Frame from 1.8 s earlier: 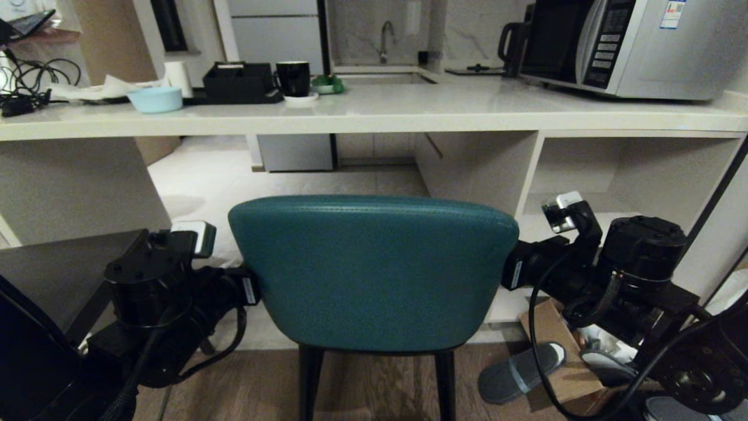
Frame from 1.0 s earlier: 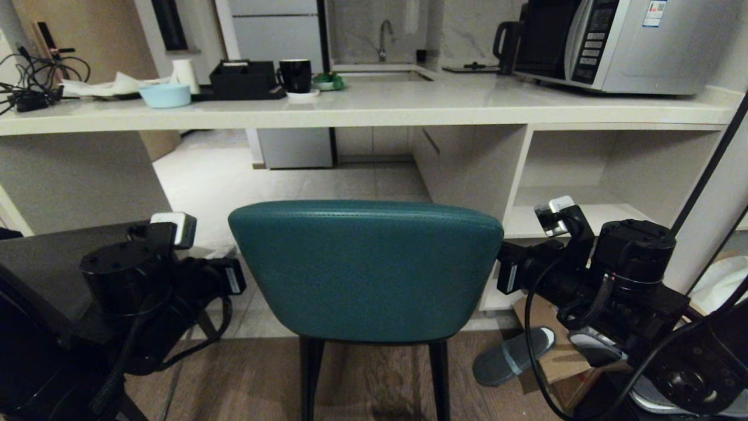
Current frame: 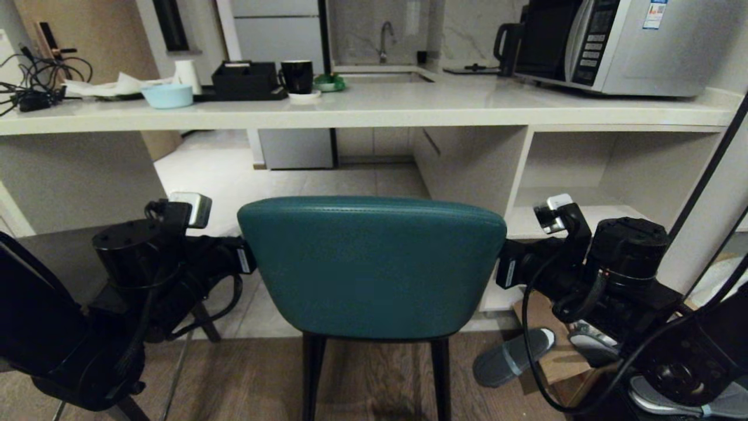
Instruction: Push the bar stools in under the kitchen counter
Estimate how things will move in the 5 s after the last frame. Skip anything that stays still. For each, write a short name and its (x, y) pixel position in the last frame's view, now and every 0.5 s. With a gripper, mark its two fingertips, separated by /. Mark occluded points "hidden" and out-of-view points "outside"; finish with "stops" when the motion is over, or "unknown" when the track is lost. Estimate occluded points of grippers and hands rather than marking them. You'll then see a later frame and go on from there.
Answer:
teal bar stool: (373, 312) (373, 307) (374, 301) (373, 297) (372, 297) (370, 301) (369, 301) (374, 296) (373, 295) (374, 300) (374, 302)
grey bar stool: (58, 327) (58, 327) (58, 327) (58, 327) (58, 327) (37, 347) (14, 377) (9, 392) (6, 400) stops
robot's left gripper: (261, 224)/(262, 224) (280, 238)/(282, 239) (280, 229)/(282, 229) (279, 211)/(280, 211) (278, 216)/(280, 216) (278, 223)/(279, 224) (279, 224)/(280, 224) (287, 223)/(289, 223) (283, 225)/(285, 226) (271, 231)/(272, 231) (247, 240)/(249, 240)
robot's right gripper: (478, 232)/(479, 232) (463, 213)/(464, 213) (462, 219)/(462, 219) (460, 224)/(461, 224) (457, 225)/(458, 225) (455, 226)/(456, 225) (455, 226)/(455, 225) (458, 222)/(459, 222) (458, 221)/(459, 220) (481, 217)/(482, 217) (524, 218)/(525, 218)

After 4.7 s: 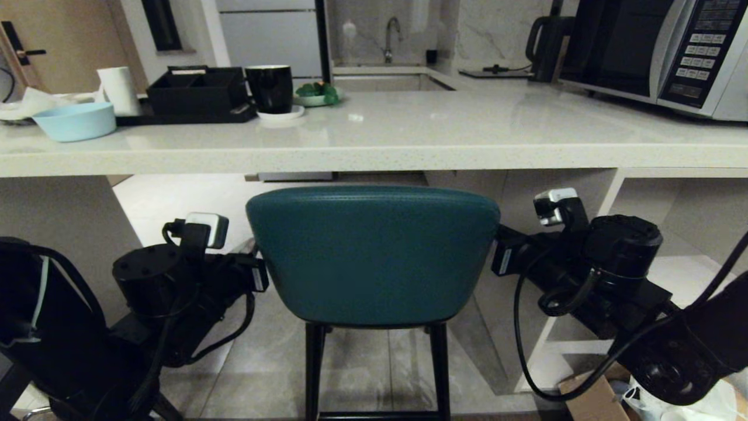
teal bar stool: (374, 302) (374, 302) (374, 302) (374, 302) (374, 302) (374, 302) (374, 302) (374, 302) (374, 302) (373, 289) (372, 265)
grey bar stool: (6, 400) (6, 400) (6, 400) (6, 400) (6, 400) (6, 400) (6, 400) (6, 400) (6, 400) (11, 389) (31, 366)
robot's left gripper: (263, 236)/(264, 236) (230, 239)/(232, 239) (154, 234)/(157, 234) outside outside outside outside outside outside stops
robot's right gripper: (494, 218)/(495, 218) (541, 212)/(542, 212) (641, 207)/(642, 207) outside outside outside outside outside outside stops

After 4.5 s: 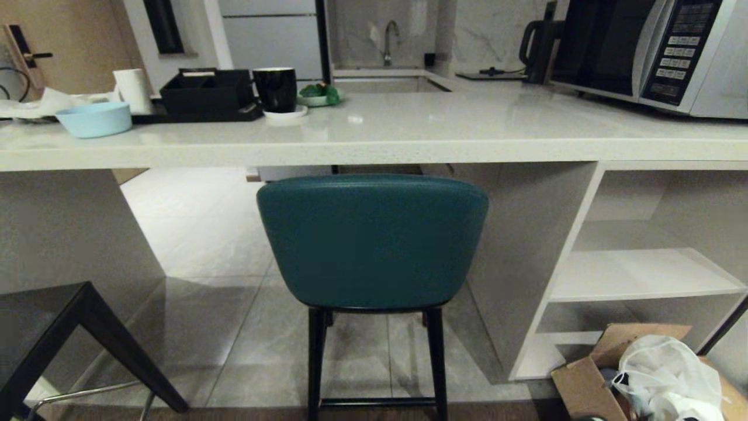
teal bar stool: (373, 288) (372, 264) (371, 239) (369, 229) (376, 222) (406, 222) (437, 222) (467, 222) (490, 221) (507, 220) (505, 215)
grey bar stool: (12, 388) (32, 364) (53, 340) (65, 329) (78, 323) (100, 324) (122, 325) (146, 325) (167, 325) (184, 325) (197, 319)

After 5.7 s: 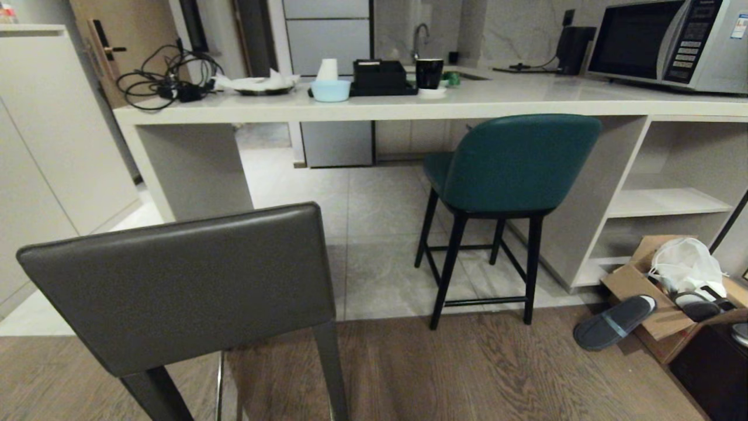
teal bar stool: (500, 212) (513, 210) (539, 210) stops
grey bar stool: (200, 316) (225, 317) (288, 317) (298, 317) stops
robot's left gripper: outside outside outside outside outside (17, 354)/(20, 355) (57, 299)/(60, 298) (126, 300)/(128, 299) (158, 300)/(161, 300) (166, 296)/(168, 296) (180, 290)/(182, 289)
robot's right gripper: outside outside outside outside outside (732, 290)/(734, 289) (564, 211)/(565, 211) (474, 203)/(475, 203) (447, 205)/(448, 205) (422, 205)/(423, 205) (409, 211)/(410, 211)

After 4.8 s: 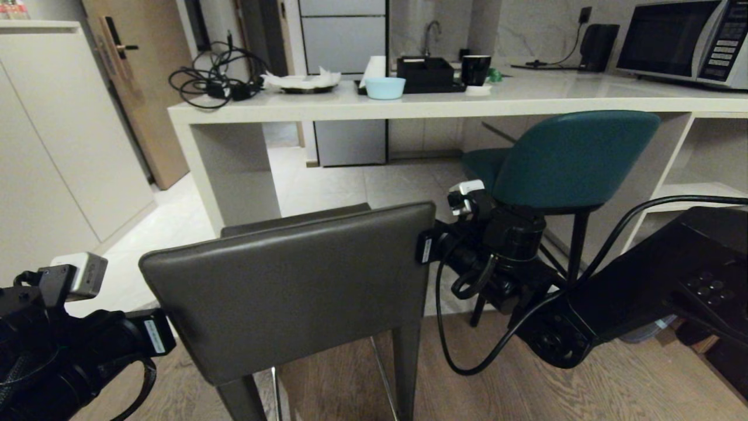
grey bar stool: (300, 317) (300, 315) (316, 315) (330, 313) (336, 306) (334, 305) stops
robot's left gripper: (174, 292)/(176, 292) (191, 281)/(193, 281) (230, 285)/(231, 284) (254, 299)/(256, 298) (258, 313)/(260, 313) (240, 281)/(242, 281) (231, 261)/(233, 260) (243, 241)/(244, 241) stops
robot's right gripper: (413, 210)/(414, 210) (408, 213)/(409, 213) (411, 211)/(412, 211) (415, 204)/(416, 204) (426, 195)/(427, 195) (424, 201)/(425, 201) (428, 207)/(429, 206) stops

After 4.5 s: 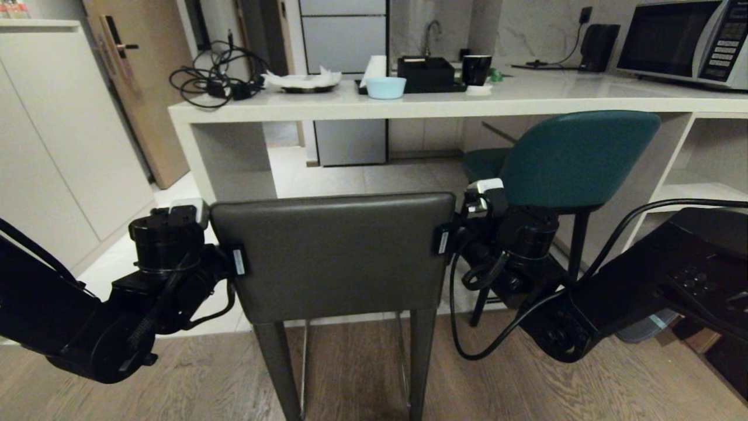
teal bar stool: (543, 210) (543, 210) (543, 210) (543, 211) (543, 212) (544, 214) (571, 231) (599, 253) (621, 279) (633, 292) (633, 292)

